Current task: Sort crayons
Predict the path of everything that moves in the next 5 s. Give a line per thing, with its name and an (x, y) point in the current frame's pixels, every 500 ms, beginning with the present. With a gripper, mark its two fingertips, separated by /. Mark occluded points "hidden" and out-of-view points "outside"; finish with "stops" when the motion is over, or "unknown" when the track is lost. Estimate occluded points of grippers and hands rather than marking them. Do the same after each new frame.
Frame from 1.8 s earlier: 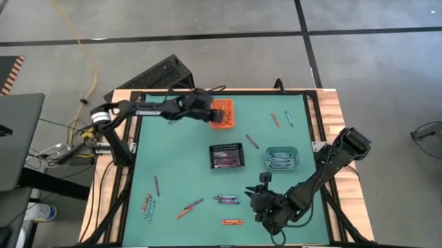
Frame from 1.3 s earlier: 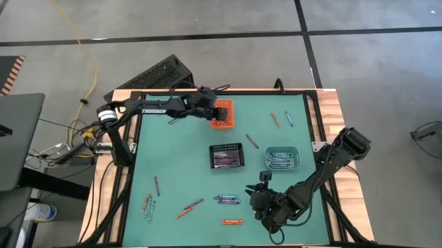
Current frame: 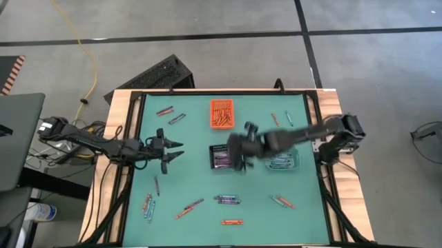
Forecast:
orange crayon: (166, 112) (166, 112) (166, 112) (166, 112) (166, 112) (166, 112) hidden (166, 113) (166, 115) (166, 119) (168, 122)
robot's left gripper: (183, 145)/(184, 151) (182, 149)/(183, 155) (182, 143)/(183, 149) (178, 135)/(180, 141) (175, 129)/(178, 134) (174, 117)/(177, 121) (167, 106)/(171, 110) (167, 104)/(170, 107) (166, 107)/(170, 111) (168, 113)/(169, 114) (184, 115)/(184, 116)
robot's right gripper: (231, 145)/(233, 141) (253, 114)/(255, 112) (199, 109)/(200, 108) (181, 116)/(181, 115) (184, 113)/(184, 111) (215, 128)/(215, 128) (235, 163)/(235, 163) (240, 175)/(240, 175) stops

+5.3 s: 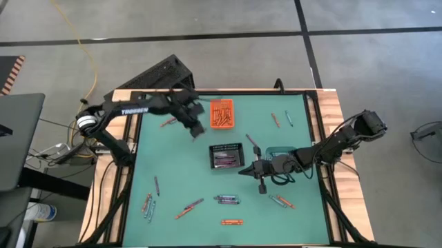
robot's left gripper: (204, 130)/(204, 131) (226, 149)/(226, 150) (226, 148)/(226, 149) (224, 150)/(225, 153) (213, 148)/(213, 153) (195, 165)/(194, 170) (191, 171)/(190, 176) stops
robot's right gripper: (239, 173)/(239, 173) (239, 173)/(239, 173) (239, 177)/(239, 177) (239, 177)/(239, 177) (245, 177)/(245, 177) (252, 193)/(252, 193) (233, 197)/(233, 196) (235, 200)/(236, 193) (234, 199)/(235, 192) (234, 198)/(235, 192) (238, 200)/(239, 193)

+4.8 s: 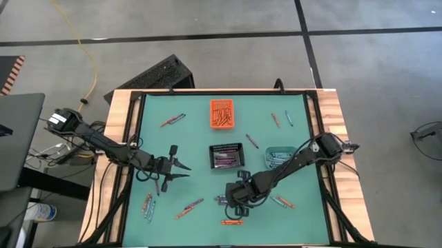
teal crayon: (228, 196) (228, 196) (228, 196) (228, 194) (227, 187) hidden (278, 162) stops
robot's left gripper: (191, 171)/(190, 176) (191, 171)/(190, 176) (191, 171)/(190, 176) (191, 171)/(190, 176) (191, 171)/(189, 176) (190, 171)/(189, 176) (191, 171)/(190, 176) (192, 171)/(191, 175) (191, 170)/(190, 174) (185, 185)/(184, 189) (195, 201)/(195, 206)
robot's right gripper: (235, 200)/(236, 193) (237, 199)/(237, 192) (237, 199)/(236, 193) (237, 196)/(237, 194) (236, 184)/(236, 184) (254, 168)/(254, 168) (289, 161)/(289, 161) (292, 158)/(292, 157) (292, 159)/(292, 154) (273, 172)/(275, 168) (251, 187)/(252, 181)

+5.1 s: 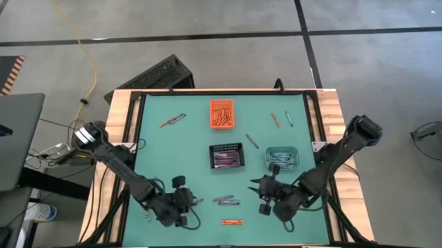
purple crayon: (194, 204) (194, 204) hidden hidden hidden (227, 156) stops
robot's left gripper: (197, 199)/(197, 204) (198, 200)/(199, 205) (194, 200)/(194, 202) (201, 196)/(201, 197) (223, 178)/(223, 179) (227, 153)/(227, 153) (227, 151)/(228, 155) (209, 161)/(209, 166) (175, 173)/(174, 178) (152, 188)/(153, 193) (158, 209)/(160, 214)

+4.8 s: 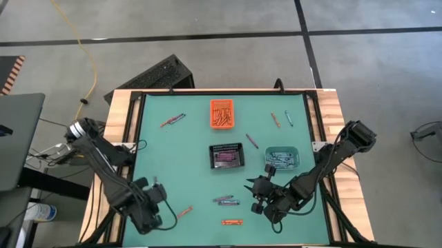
robot's left gripper: (155, 202)/(157, 207) (154, 205)/(155, 209) (152, 205)/(155, 209) (152, 205)/(155, 208) (153, 207)/(156, 210) (155, 205)/(156, 207) (168, 206)/(168, 206) (190, 206)/(190, 206) (218, 187)/(218, 188) (249, 166)/(249, 167) (272, 161)/(272, 162)
robot's right gripper: (245, 185)/(247, 180) (245, 186)/(247, 180) (245, 186)/(247, 181) (245, 186)/(247, 181) (245, 186)/(247, 181) (245, 186)/(247, 181) (245, 186)/(247, 181) (245, 186)/(247, 181) (245, 186)/(247, 181) (248, 186)/(250, 181) (267, 189)/(270, 184)

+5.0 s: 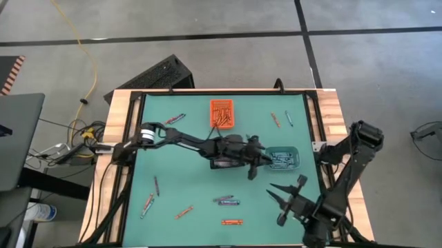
teal crayon: (274, 163) (281, 158) stops
robot's left gripper: (272, 161)/(272, 162) (281, 156)/(281, 157) (277, 154)/(277, 158) (234, 143)/(234, 148) (185, 158)/(185, 164) (186, 176)/(186, 182) (185, 179)/(184, 184) (173, 170)/(172, 176) (172, 175)/(172, 181) (172, 179)/(171, 185) (173, 179)/(171, 185)
robot's right gripper: (267, 189)/(270, 184) (269, 191)/(272, 186) (268, 190)/(271, 185) (268, 192)/(271, 186) (258, 190)/(260, 185) (239, 169)/(242, 164) (246, 133)/(250, 130) (238, 159)/(241, 154) (226, 201)/(226, 195) (228, 199)/(228, 193) (229, 199)/(229, 194)

